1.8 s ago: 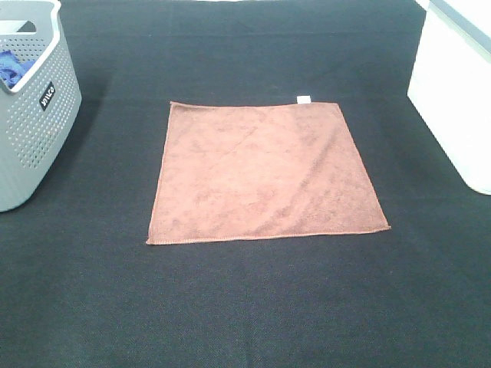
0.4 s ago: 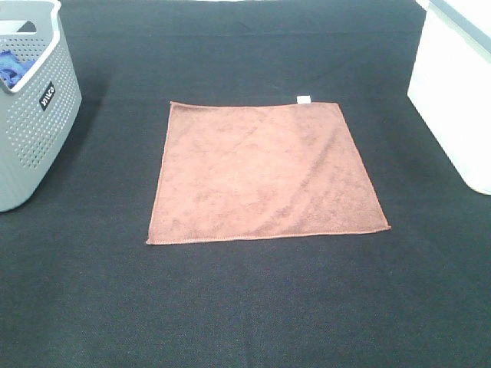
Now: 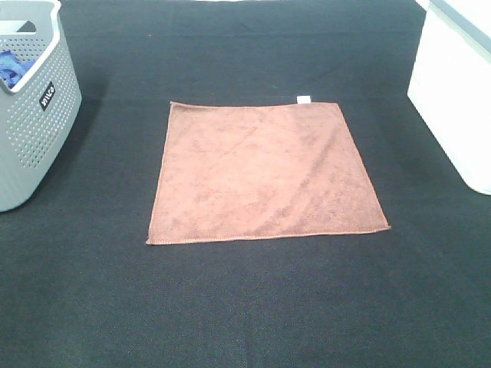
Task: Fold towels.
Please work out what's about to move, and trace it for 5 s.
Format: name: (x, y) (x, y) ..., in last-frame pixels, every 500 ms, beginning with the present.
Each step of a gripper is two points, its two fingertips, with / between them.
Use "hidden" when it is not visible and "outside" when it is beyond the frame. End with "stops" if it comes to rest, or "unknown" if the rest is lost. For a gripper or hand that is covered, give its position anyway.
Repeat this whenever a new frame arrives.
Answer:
left gripper: outside outside outside outside outside outside (55, 186)/(35, 199) (81, 200)/(51, 218) (122, 207)/(86, 230) (158, 209)/(127, 231) (184, 212)/(158, 229)
right gripper: outside outside outside outside outside outside (430, 165)/(437, 170) (399, 176)/(427, 188) (366, 190)/(410, 206) (353, 196)/(393, 212) (338, 199)/(373, 212)

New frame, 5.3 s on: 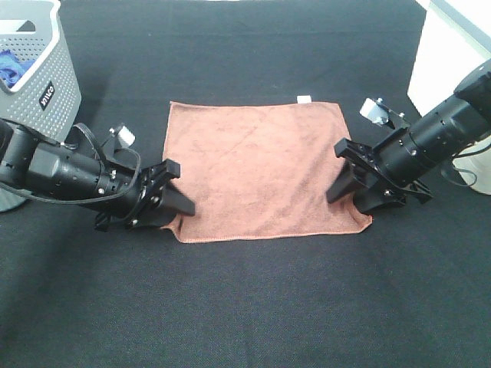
salmon-pink towel: (262, 173) (266, 174) (259, 195) (252, 211) (250, 183) (250, 171) (251, 164) (251, 164) (251, 165) (252, 165) (229, 158)
left gripper: (194, 212)/(172, 225) (181, 225)/(176, 229) (154, 249)/(149, 253) (132, 263)/(128, 266) (136, 186)/(131, 190) (147, 154)/(143, 157) (162, 137)/(158, 140) (174, 141)/(144, 147) (174, 153)/(133, 164) (173, 164)/(147, 169) (151, 145)/(140, 145)
right gripper: (328, 201)/(359, 211) (351, 207)/(357, 209) (367, 237)/(373, 238) (374, 240)/(380, 242) (359, 158)/(365, 160) (348, 138)/(353, 140) (338, 141)/(343, 143) (333, 146)/(364, 157) (339, 153)/(382, 164) stops

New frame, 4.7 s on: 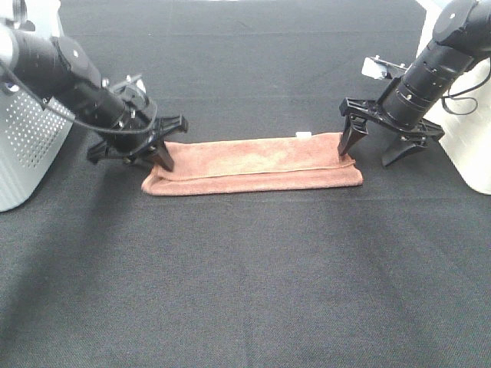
salmon-pink towel: (252, 165) (209, 153) (191, 146) (223, 157) (236, 162) (238, 162) (239, 162) (242, 161) (248, 160) (253, 159) (265, 156)
left gripper: (173, 169)/(160, 167) (131, 124)/(123, 125) (127, 91)/(121, 93) (219, 123)/(214, 125) (270, 137)/(256, 141) (296, 121)/(262, 134) (248, 61)/(211, 77) (225, 46)/(189, 62) (219, 51)/(183, 67) (213, 55)/(178, 71) (208, 54)/(173, 68)
right gripper: (341, 155)/(384, 165) (340, 154)/(383, 164) (340, 153)/(383, 163) (340, 154)/(383, 164) (340, 155)/(383, 165) (336, 149)/(379, 161) (260, 117)/(298, 138) (242, 117)/(277, 139) (252, 129)/(286, 150) (263, 140)/(295, 159) (290, 129)/(327, 143)

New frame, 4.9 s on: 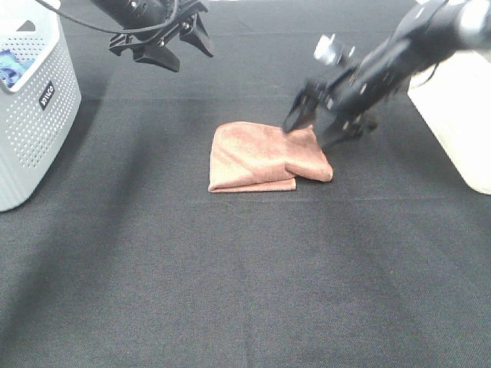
left gripper: (213, 56)/(178, 71) (177, 40)/(139, 43) outside outside outside outside outside outside outside outside outside
right gripper: (285, 131)/(320, 146) (326, 112)/(373, 123) outside outside outside outside outside outside outside outside outside

